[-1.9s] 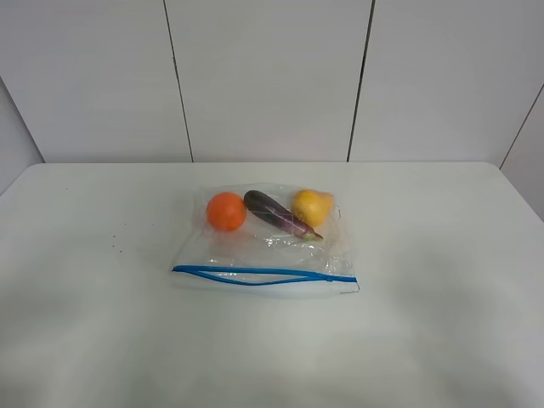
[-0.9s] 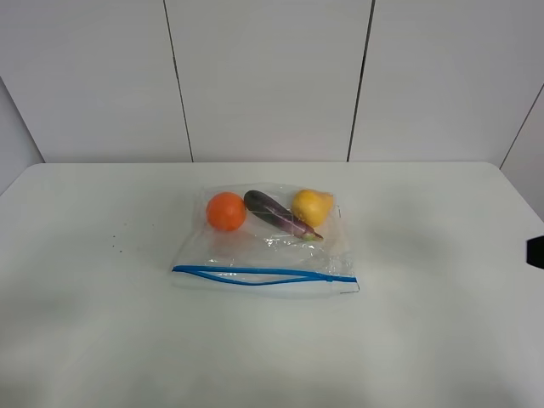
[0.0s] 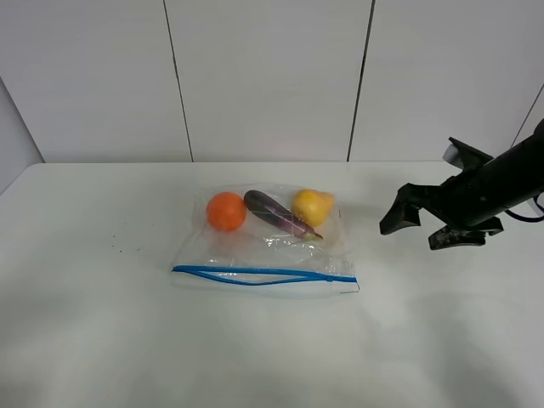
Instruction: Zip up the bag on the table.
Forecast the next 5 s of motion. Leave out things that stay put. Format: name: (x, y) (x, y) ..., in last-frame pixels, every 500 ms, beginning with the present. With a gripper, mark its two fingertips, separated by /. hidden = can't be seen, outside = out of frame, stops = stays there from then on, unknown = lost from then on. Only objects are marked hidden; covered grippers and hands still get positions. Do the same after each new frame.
clear blue-zippered bag of produce: (266, 236) (266, 236) (266, 236) (266, 236) (266, 236) (266, 236) (264, 234) (260, 228) (255, 219) (250, 211) (248, 206)
right gripper: (381, 229)/(430, 244) (343, 231)/(379, 249) (326, 238)/(355, 259) (325, 243)/(351, 263) (323, 247)/(346, 267) (322, 251)/(341, 269) (328, 256)/(335, 265) (325, 250)/(328, 257) (318, 237)/(320, 244) (312, 223)/(314, 231) (310, 218)/(313, 226)

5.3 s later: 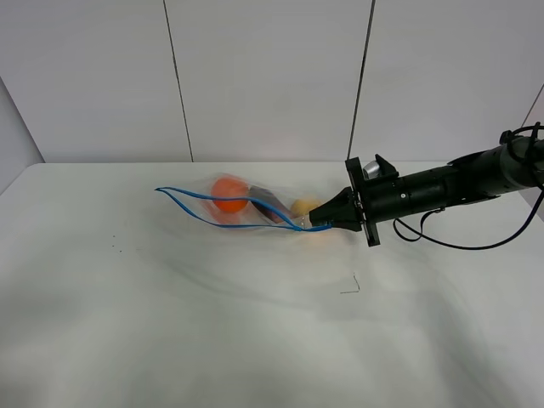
left gripper: outside outside (39, 145)/(10, 85) (101, 161)/(84, 106) (200, 191)/(193, 142) (271, 216)/(266, 173) (295, 221)/(290, 184) (295, 214)/(292, 191) (294, 207)/(292, 201) (294, 206)/(293, 203) (284, 201)/(284, 198)
right gripper: (309, 215)/(312, 223) (308, 209)/(310, 217) (308, 206)/(309, 213) (308, 206)/(309, 213) (308, 206)/(309, 213) (307, 202)/(308, 208) (306, 198)/(308, 204) stops

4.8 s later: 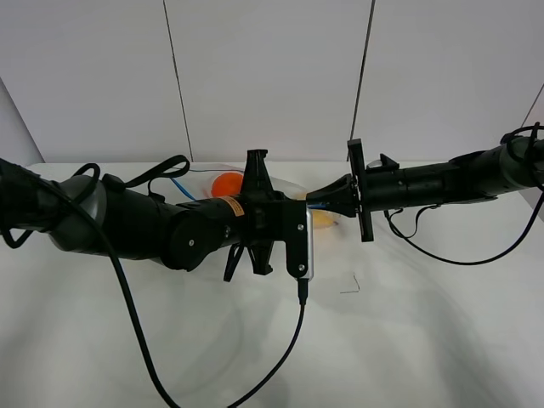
left gripper: (293, 205)/(292, 201) (266, 192)/(265, 189) (238, 179)/(237, 176) (202, 167)/(201, 164) (173, 162)/(173, 159) (160, 163)/(159, 159) (155, 166)/(153, 160) (151, 172)/(146, 163) (146, 192)/(128, 186) (141, 212)/(110, 210) (122, 221)/(80, 220)

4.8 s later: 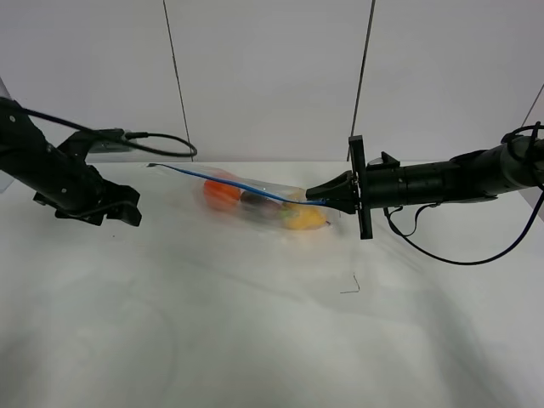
clear blue-zippered bag of produce: (248, 196) (248, 196) (248, 196) (248, 196) (248, 197) (248, 197) (248, 198) (248, 198) (248, 199) (245, 219) (242, 241)
left gripper: (138, 224)/(99, 224) (97, 216)/(51, 214) (71, 237)/(17, 236) (26, 279)/(2, 278) outside outside outside outside outside outside outside
right gripper: (306, 192)/(307, 199) (306, 192)/(307, 199) (306, 192)/(307, 199) (306, 192)/(307, 199) (306, 194)/(307, 200) (306, 195)/(307, 201) (306, 195)/(307, 201) (306, 196)/(307, 201) (306, 196)/(307, 202) (304, 202)/(319, 234) (342, 186)/(381, 210)

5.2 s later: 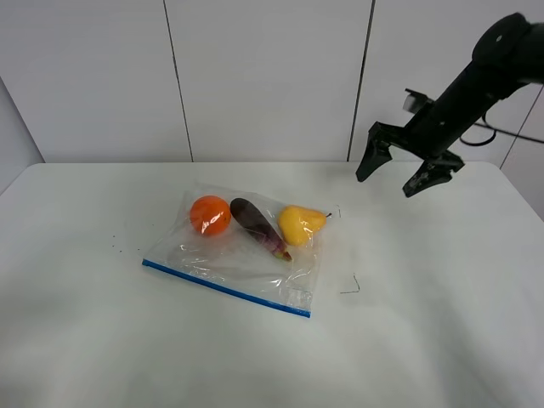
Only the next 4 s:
right gripper: (359, 178)/(406, 194) (407, 168)/(464, 169) (449, 233)/(496, 237) (491, 299)/(527, 305) (529, 329)/(542, 336) (537, 328)/(542, 336) (540, 327)/(542, 335) outside outside

